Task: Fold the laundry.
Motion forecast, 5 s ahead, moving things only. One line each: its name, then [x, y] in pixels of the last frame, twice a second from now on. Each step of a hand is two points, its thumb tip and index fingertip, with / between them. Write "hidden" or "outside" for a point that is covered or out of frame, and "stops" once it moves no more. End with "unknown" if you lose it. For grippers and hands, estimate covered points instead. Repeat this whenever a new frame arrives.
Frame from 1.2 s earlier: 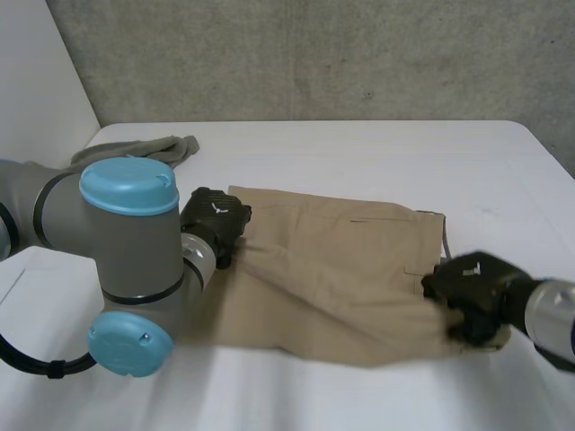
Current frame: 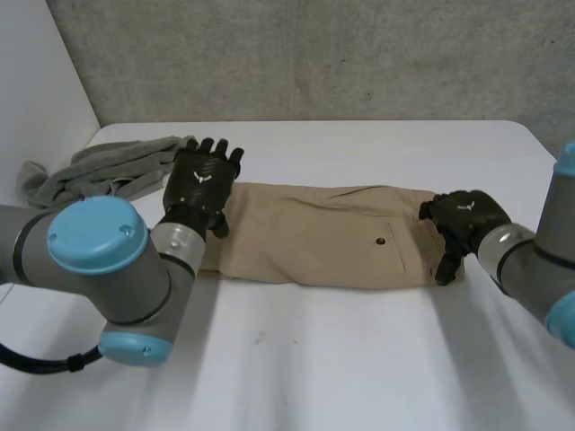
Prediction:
khaki shorts: [330, 236] [332, 236] [367, 252] [325, 256] [325, 256] [325, 256] [321, 255] [319, 247] [396, 219] [525, 180] [528, 185]
left robot hand: [223, 234]/[239, 151] [231, 246]/[247, 163] [226, 233]/[242, 144] [240, 220]/[250, 131] [287, 275]/[305, 198] [282, 240]/[318, 148] [286, 253]/[336, 160] [287, 259]/[338, 165] [288, 261]/[338, 169] [289, 263]/[338, 173] [250, 214]/[280, 121]
right robot hand: [441, 282]/[421, 215] [448, 250]/[446, 219] [456, 216]/[429, 181] [320, 271]/[268, 213] [374, 272]/[355, 205] [412, 269]/[407, 195] [388, 305]/[383, 232] [370, 275]/[370, 229] outside outside outside

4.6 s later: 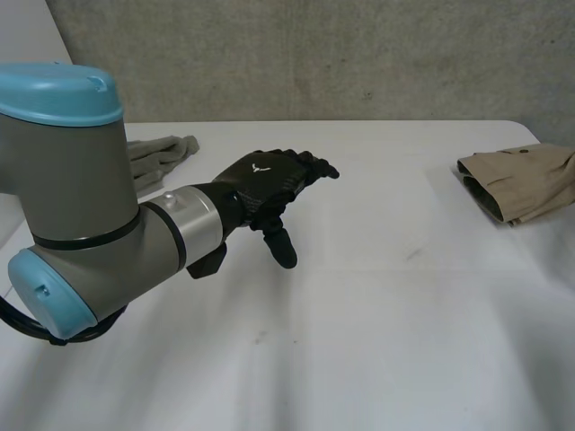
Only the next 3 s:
gray towel: [106, 174] [106, 174] [106, 174] [110, 171] [211, 213] [355, 284] [357, 285]
left robot hand: [290, 265]/[338, 176] [240, 201]/[265, 107] [173, 156]/[182, 74] [95, 163]/[105, 130] [196, 195]/[209, 135] [317, 281]/[350, 186] [266, 311]/[308, 228]
right robot hand: outside outside [450, 185]/[422, 109] [381, 318]/[330, 241] [413, 293]/[373, 215] [449, 263]/[417, 185] [455, 304]/[411, 229]

